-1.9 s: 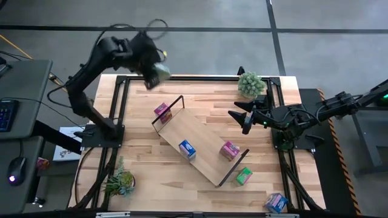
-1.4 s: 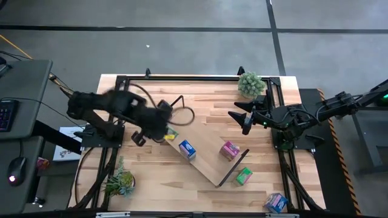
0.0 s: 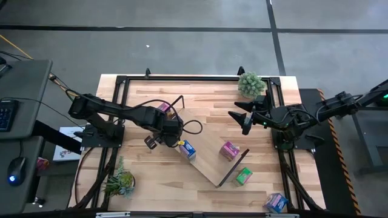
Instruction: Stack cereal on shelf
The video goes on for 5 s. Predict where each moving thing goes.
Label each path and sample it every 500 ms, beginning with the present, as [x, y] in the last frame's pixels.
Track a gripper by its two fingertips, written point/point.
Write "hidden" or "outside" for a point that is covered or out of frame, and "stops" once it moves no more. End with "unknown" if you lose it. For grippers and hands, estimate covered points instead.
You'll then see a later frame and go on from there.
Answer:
robot's left gripper: [171, 132]/[166, 137] [174, 134]/[169, 139] [174, 133]/[169, 137] [174, 133]/[168, 138] [176, 128]/[168, 135] [173, 116]/[169, 127] [156, 90]/[161, 97] [170, 105]/[171, 112] [185, 127]/[185, 128] [181, 126]/[181, 126] [180, 129]/[180, 129]

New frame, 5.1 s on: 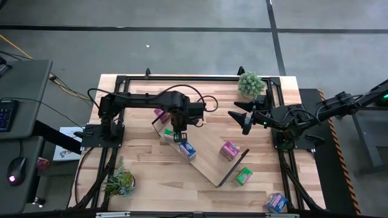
pink cereal box: [163, 113] [163, 113] [163, 113] [163, 113] [163, 113] [163, 113] [163, 113] [163, 112] [165, 108] [166, 104] [167, 102]
robot's left gripper: [180, 130]/[180, 130] [179, 134]/[179, 134] [178, 121]/[178, 121] [175, 90]/[175, 90] [159, 86]/[160, 87] [152, 97]/[159, 101] [152, 103]/[159, 107] [154, 106]/[161, 110] [154, 101]/[161, 105] [158, 96]/[165, 99] [162, 89]/[169, 92]

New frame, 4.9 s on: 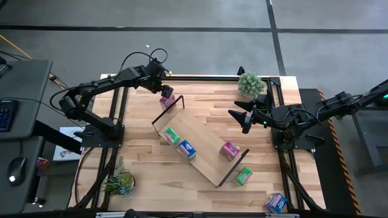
pink cereal box: [167, 102] [167, 102] [167, 102] [167, 102] [167, 102] [167, 102] [167, 102] [167, 101] [177, 85] [193, 98] [213, 148]
robot's left gripper: [162, 90]/[169, 93] [163, 91]/[170, 95] [164, 92]/[170, 97] [164, 91]/[171, 96] [163, 92]/[171, 98] [161, 97]/[170, 102] [163, 96]/[171, 101] [164, 96]/[169, 99] [161, 68]/[166, 71] [189, 94]/[190, 101] [210, 140]/[206, 148]

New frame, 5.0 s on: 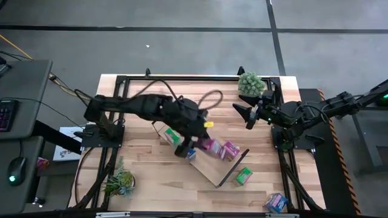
pink cereal box: [213, 148] [209, 169] [209, 168] [209, 167] [209, 166] hidden hidden [209, 165] stops
robot's left gripper: [210, 140]/[206, 148] [207, 163]/[201, 169] [209, 165]/[203, 170] [208, 165]/[202, 170] [208, 166]/[203, 171] [211, 166]/[203, 172] [212, 165]/[204, 173] [212, 157]/[203, 165] [210, 130]/[207, 139] [191, 120]/[191, 121] [179, 111]/[179, 111]
robot's right gripper: [233, 105]/[238, 97] [231, 110]/[235, 102] [231, 109]/[236, 102] [231, 110]/[236, 102] [231, 110]/[236, 103] [231, 111]/[236, 103] [231, 111]/[236, 103] [232, 110]/[237, 102] [233, 109]/[238, 101] [235, 119]/[241, 114] [242, 141]/[242, 140]

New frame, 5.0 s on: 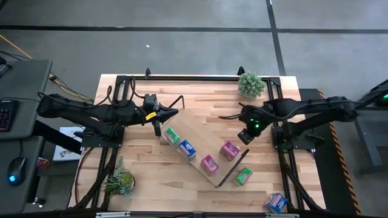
robot's right gripper: [242, 141]/[242, 140] [233, 143]/[233, 143] [232, 145]/[232, 145] [230, 144]/[230, 144] [214, 130]/[214, 130] [202, 155]/[202, 155] [200, 156]/[200, 156] [202, 158]/[202, 158] [203, 160]/[203, 160] [203, 159]/[203, 159] [226, 137]/[226, 137]

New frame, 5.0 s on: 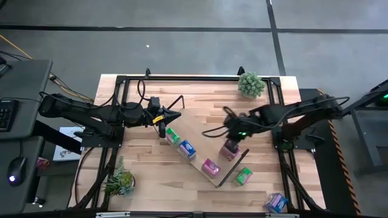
pink cereal box: [230, 151] [230, 151] [230, 151] [230, 151] [228, 154] [226, 155] [226, 157] [226, 157] [226, 157] [225, 158] [223, 160]
robot's right gripper: [226, 137]/[226, 137] [238, 141]/[238, 141] [235, 147]/[235, 147] [230, 147]/[230, 147] [231, 151]/[231, 151] [227, 150]/[227, 150] [224, 151]/[224, 151] [227, 148]/[227, 148] [229, 154]/[229, 154] [227, 154]/[227, 154] [224, 155]/[224, 155]

